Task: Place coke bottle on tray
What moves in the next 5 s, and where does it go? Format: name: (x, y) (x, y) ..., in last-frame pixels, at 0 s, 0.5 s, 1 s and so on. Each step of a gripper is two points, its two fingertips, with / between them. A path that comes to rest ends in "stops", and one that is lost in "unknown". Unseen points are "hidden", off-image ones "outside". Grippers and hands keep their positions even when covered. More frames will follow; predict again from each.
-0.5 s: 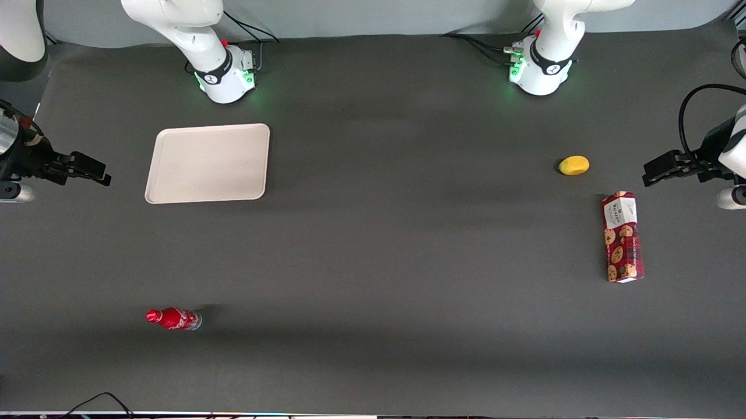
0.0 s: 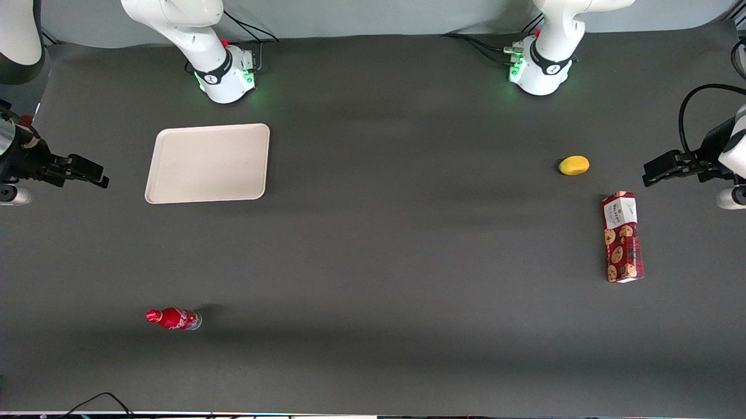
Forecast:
gripper: (65, 183)/(106, 184) (67, 184)/(107, 185) (62, 193)/(103, 194) (93, 238)/(131, 237) (115, 274)/(152, 268) (124, 298)/(160, 289) (141, 313)/(175, 303) (145, 318)/(179, 307) (145, 320)/(179, 307) (156, 319)/(173, 311) (158, 319)/(172, 312)

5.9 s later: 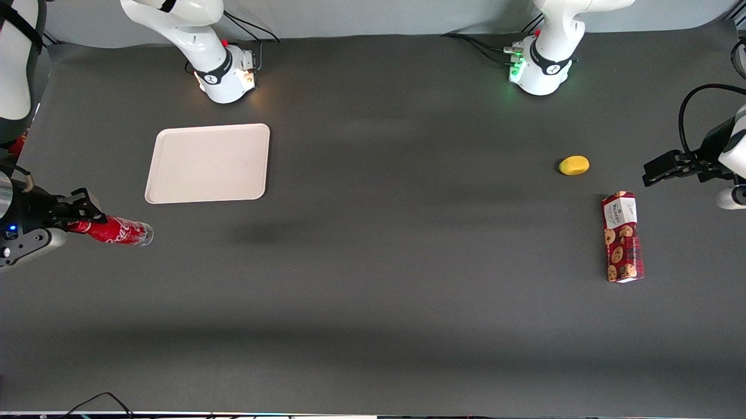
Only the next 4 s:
red coke bottle: (115, 232) (134, 226) (138, 193) (148, 176) (157, 173) stops
gripper: (87, 229)/(104, 221) (113, 228)/(129, 222) (118, 175)/(131, 170) (130, 164)/(141, 160) (137, 165)/(149, 161) (132, 166)/(150, 160) (97, 176)/(130, 168) (60, 196)/(101, 184) (54, 207)/(99, 194)

